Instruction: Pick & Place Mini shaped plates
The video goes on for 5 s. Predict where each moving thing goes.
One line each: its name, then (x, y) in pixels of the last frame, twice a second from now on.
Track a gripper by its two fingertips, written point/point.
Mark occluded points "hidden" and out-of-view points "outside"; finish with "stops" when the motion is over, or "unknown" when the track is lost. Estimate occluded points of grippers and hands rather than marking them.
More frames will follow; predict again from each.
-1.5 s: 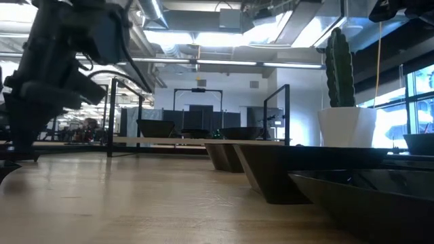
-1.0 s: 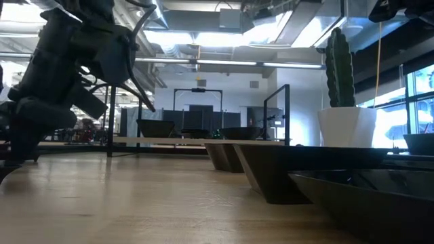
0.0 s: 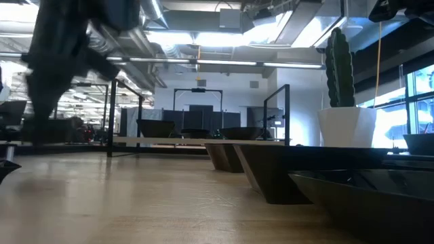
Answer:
small black square plate: (46, 131) (99, 123) (152, 115) (194, 112) (194, 126) (193, 129) stops
robot's left gripper: (40, 128)/(40, 128) (140, 52)/(140, 52) (190, 59)/(190, 59) (195, 109)/(195, 109) (193, 121)/(193, 121) (190, 119)/(190, 120) (191, 123)/(191, 124) (189, 130)/(189, 131) (191, 123)/(193, 128) (199, 106)/(202, 111) (203, 111)/(207, 115)

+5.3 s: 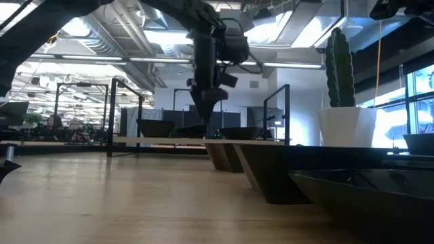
small black square plate: (191, 129) (191, 129) (191, 129) (191, 129) (190, 130) (190, 130) (190, 130) (191, 129) (195, 129) (201, 129) (202, 131)
small black square plate: (193, 134) (192, 134) (192, 134) (192, 134) (192, 134) (192, 134) (192, 134) (193, 134) (196, 134) (200, 134) (202, 134)
robot's left gripper: (203, 117)/(206, 121) (201, 117)/(205, 121) (203, 112)/(208, 114) (203, 112)/(208, 116) (198, 115)/(203, 120) (199, 117)/(203, 121) (194, 122)/(198, 126) (193, 125)/(197, 128) (197, 127)/(197, 127) (203, 112)/(203, 112) (200, 117)/(200, 117)

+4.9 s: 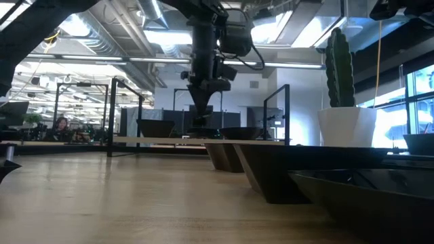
robot's left gripper: (200, 114)/(200, 114) (202, 122)/(202, 122) (203, 118)/(205, 121) (211, 117)/(212, 118) (213, 119)/(214, 120) (214, 123)/(215, 124) (213, 131)/(213, 131) (214, 66)/(214, 67) (147, 22)/(147, 22) (111, 20)/(111, 20) (115, 28)/(115, 28)
robot's right gripper: outside outside outside outside outside outside outside outside outside outside (320, 30)/(320, 30)

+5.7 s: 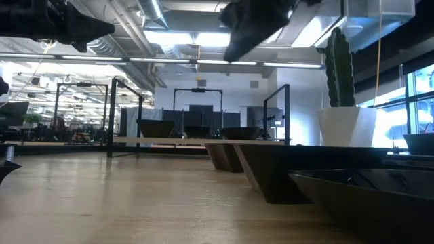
glossy black oval plate: (400, 165) (400, 165) (400, 165) (400, 165) (400, 165) (400, 165) (400, 165) (400, 165) (400, 165) (393, 162) (367, 141)
robot's right gripper: (225, 54)/(223, 55) (243, 96)/(229, 98) (244, 94)/(229, 96) (261, 98)/(245, 101) (347, 98)/(323, 109) (376, 101)/(354, 107) (416, 151)/(389, 149) (404, 164)/(377, 163) (410, 185)/(387, 181) (390, 178)/(388, 177) (352, 135)/(352, 135)

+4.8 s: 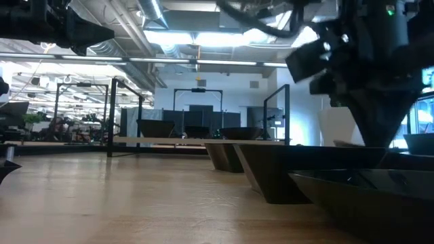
glossy black oval plate: (387, 159) (345, 120) (289, 81) (243, 61) (240, 66) (236, 68) (234, 74) (239, 97) (243, 121) (244, 130) (241, 131)
robot's left gripper: (115, 35)/(115, 35) (115, 35)/(115, 35) (115, 35)/(115, 35) (115, 35)/(115, 35) (115, 33)/(115, 33) (115, 34)/(115, 33) (120, 48)/(120, 48) (118, 57)/(118, 56) (117, 60)/(117, 59) stops
robot's right gripper: (368, 158)/(367, 158) (338, 114)/(338, 114) (275, 58)/(275, 58) (247, 48)/(247, 48) (242, 56)/(242, 56) (244, 60)/(244, 60) (235, 58)/(235, 58) (238, 95)/(238, 95) (236, 117)/(236, 117) (231, 117)/(227, 115) (222, 108)/(219, 106)

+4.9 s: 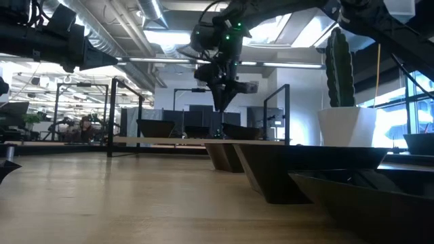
robot's left gripper: (117, 62)/(117, 62) (118, 61)/(118, 61) (118, 61)/(118, 61) (118, 61)/(118, 61) (118, 60)/(119, 60) (119, 60)/(119, 60) (118, 60)/(119, 60) (121, 67)/(121, 66) (121, 70)/(121, 70) (121, 70)/(121, 70) (117, 57)/(117, 57)
robot's right gripper: (221, 107)/(218, 105) (223, 116)/(220, 114) (224, 116)/(221, 115) (210, 104)/(207, 102) (221, 120)/(220, 120) (220, 125)/(219, 125) (200, 64)/(200, 64) outside outside outside outside

